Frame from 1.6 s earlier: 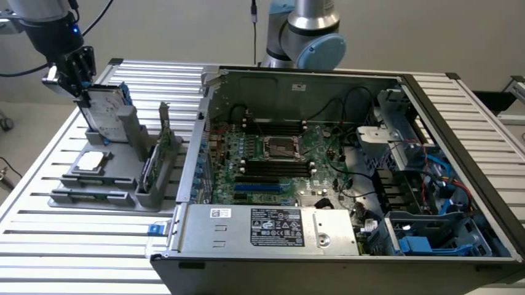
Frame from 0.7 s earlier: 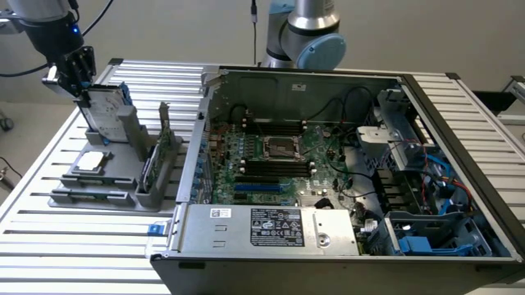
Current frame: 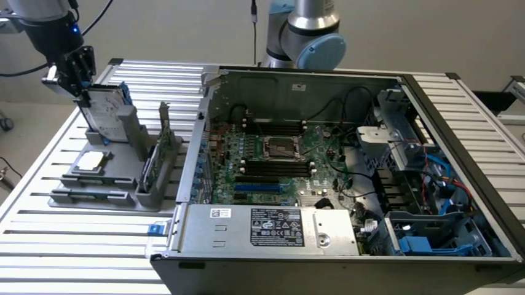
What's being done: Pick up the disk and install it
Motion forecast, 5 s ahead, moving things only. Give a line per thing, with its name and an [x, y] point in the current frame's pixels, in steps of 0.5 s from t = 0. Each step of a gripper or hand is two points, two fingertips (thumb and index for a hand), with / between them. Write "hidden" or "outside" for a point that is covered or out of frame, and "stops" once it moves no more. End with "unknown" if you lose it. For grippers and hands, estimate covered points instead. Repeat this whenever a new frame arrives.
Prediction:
hard disk in blue caddy: [110, 115] [110, 115] [110, 115] [110, 115] [110, 114] [109, 113] [107, 110] [103, 104] [100, 98] [97, 93] [94, 87]
gripper: [92, 100]/[88, 107] [92, 100]/[87, 107] [92, 100]/[87, 107] [92, 100]/[87, 107] [92, 100]/[87, 107] [91, 99]/[87, 106] [90, 96]/[85, 103] [86, 89]/[81, 96] [82, 81]/[77, 87] [79, 75]/[74, 82] [77, 71]/[72, 78]

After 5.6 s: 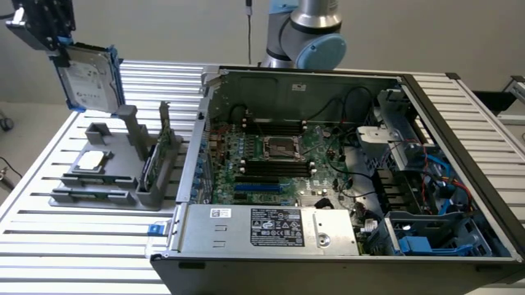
hard disk in blue caddy: [91, 79] [88, 71] [85, 64] [89, 60] [95, 56] [105, 52] [114, 47] [124, 43] [134, 38] [144, 32] [154, 26]
gripper: [72, 61]/[66, 68] [67, 52]/[61, 59] [65, 44]/[58, 51] [67, 40]/[61, 46] [74, 36]/[68, 43] [84, 34]/[78, 40] [95, 30]/[89, 36] [105, 23]/[99, 29] [114, 14]/[109, 20] [124, 4]/[119, 10] outside/[130, 0]

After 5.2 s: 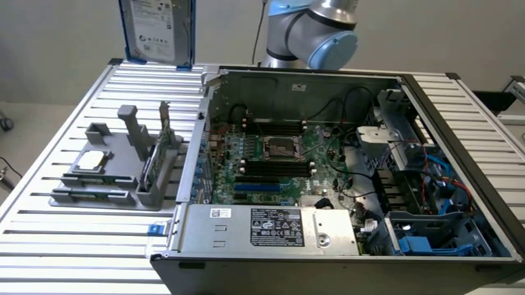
hard disk in blue caddy: [158, 24] [162, 26] [165, 29] [169, 32] [175, 32] [181, 33] [186, 33] [191, 34] stops
gripper: outside outside/[137, 0] outside/[135, 6] [148, 1]/[144, 7] [161, 2]/[157, 8] [170, 2]/[167, 8] stops

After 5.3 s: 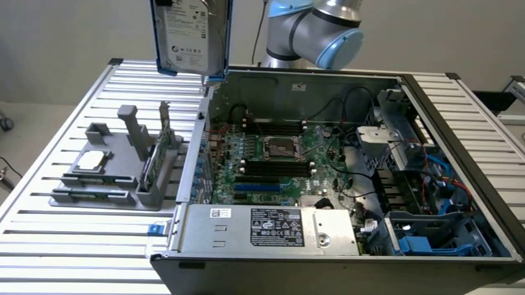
hard disk in blue caddy: [193, 34] [201, 34] [215, 35] [230, 37] [244, 39] [257, 42] [270, 45] [281, 48] [287, 52] [292, 58] [296, 65]
human hand: outside outside outside outside outside outside outside outside [462, 234]/[455, 209] [459, 222]/[450, 207] [458, 215]/[447, 206]
gripper: [172, 2]/[168, 8] [180, 2]/[177, 9] [196, 4]/[194, 10] [212, 6]/[210, 12] [225, 9]/[224, 16] [238, 13]/[237, 20] [252, 16]/[252, 24] [263, 20]/[264, 28] [267, 27]/[267, 36] [269, 34]/[270, 43] [272, 40]/[273, 50]

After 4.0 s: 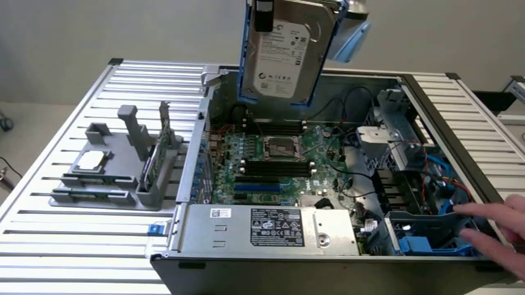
hard disk in blue caddy: [287, 52] [292, 58] [296, 65] [299, 72] [303, 80] [306, 88] [321, 92] [343, 95] [365, 97] [387, 99] [409, 102]
human hand: [462, 234]/[455, 209] [459, 222]/[450, 207] [458, 215]/[447, 206] outside outside outside outside outside outside outside outside
gripper: [267, 27]/[267, 36] [269, 34]/[270, 43] [272, 40]/[273, 50] [274, 47]/[275, 57] [278, 55]/[279, 66] [281, 64]/[283, 76] [295, 70]/[298, 82] [317, 69]/[321, 82] [339, 72]/[344, 85] [361, 74]/[368, 87] [385, 79]/[392, 92]

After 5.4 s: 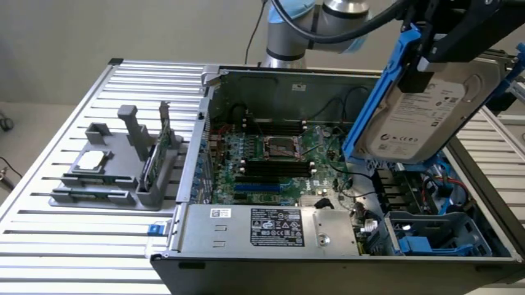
hard disk in blue caddy: [427, 107] [443, 116] [458, 125] [471, 135] [481, 142] [490, 149] [492, 155] [491, 159] [488, 163] [485, 168] [482, 174]
gripper: [404, 83]/[413, 97] [425, 90]/[436, 105] [443, 99]/[455, 115] [458, 108]/[472, 125] [471, 116]/[485, 133] [482, 120]/[497, 138] [483, 125]/[499, 143] [481, 130]/[496, 149] [478, 135]/[492, 153] [473, 141]/[487, 159] [469, 147]/[482, 165]

